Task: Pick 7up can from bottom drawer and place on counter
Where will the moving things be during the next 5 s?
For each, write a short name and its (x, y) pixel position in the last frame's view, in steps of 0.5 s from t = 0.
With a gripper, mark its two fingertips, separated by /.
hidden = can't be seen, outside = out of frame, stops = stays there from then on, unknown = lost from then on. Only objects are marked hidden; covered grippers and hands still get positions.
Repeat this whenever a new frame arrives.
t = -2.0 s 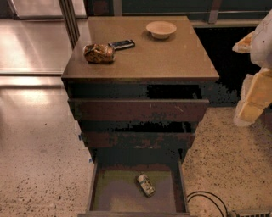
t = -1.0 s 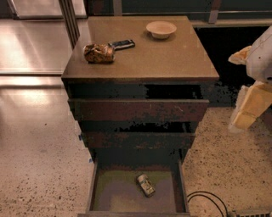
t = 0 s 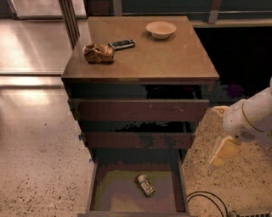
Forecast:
robot gripper: (211, 168)/(212, 109) (208, 170)/(210, 111) (200, 175)/(203, 119) (190, 177)/(194, 126) (184, 180)/(190, 131) (180, 183)/(189, 135) (174, 186)/(183, 142) (166, 191)/(175, 150) (162, 194)/(172, 155) (160, 197)/(170, 160) (158, 200)/(169, 165)

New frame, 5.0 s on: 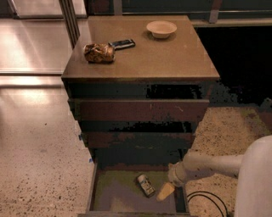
green and silver 7up can: (146, 185) (146, 185) (146, 185) (145, 186) (142, 187) (142, 188) (139, 192) (139, 192) (139, 192) (138, 189) (136, 178)
robot gripper: (158, 200)/(169, 165) (149, 203)/(161, 170) (146, 204)/(159, 172) (143, 206)/(155, 174) (134, 206)/(146, 178) (134, 206)/(144, 180) (136, 200)/(141, 186) (136, 200)/(140, 187) (136, 200)/(140, 187) (135, 197)/(140, 183) (133, 188)/(139, 171)

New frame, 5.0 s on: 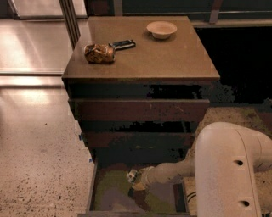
green and silver 7up can: (136, 178) (128, 175) (122, 175) (120, 172) (118, 159) (108, 133) (100, 105) (101, 97) (106, 73) (113, 40) (120, 19)
robot gripper: (133, 188)/(139, 171) (126, 185)/(132, 165) (120, 187)/(125, 164) (119, 184)/(124, 161) (116, 171)/(119, 148) (106, 146)/(109, 121) (100, 120)/(102, 91) (101, 113)/(102, 84) (105, 89)/(107, 60) (112, 58)/(113, 26) (122, 36)/(120, 4)

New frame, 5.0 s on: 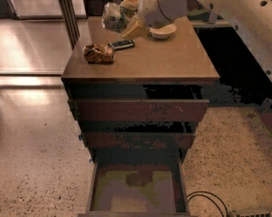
green and silver 7up can: (120, 19) (130, 25) (137, 39) (137, 56) (136, 58) (135, 54) (134, 51) (135, 56) stops
robot gripper: (122, 36)/(120, 4) (130, 41)/(131, 12) (137, 53)/(139, 27) (137, 68)/(139, 45) (136, 70)/(138, 48) (135, 66)/(137, 44) (134, 62)/(136, 41) (134, 66)/(137, 46) stops

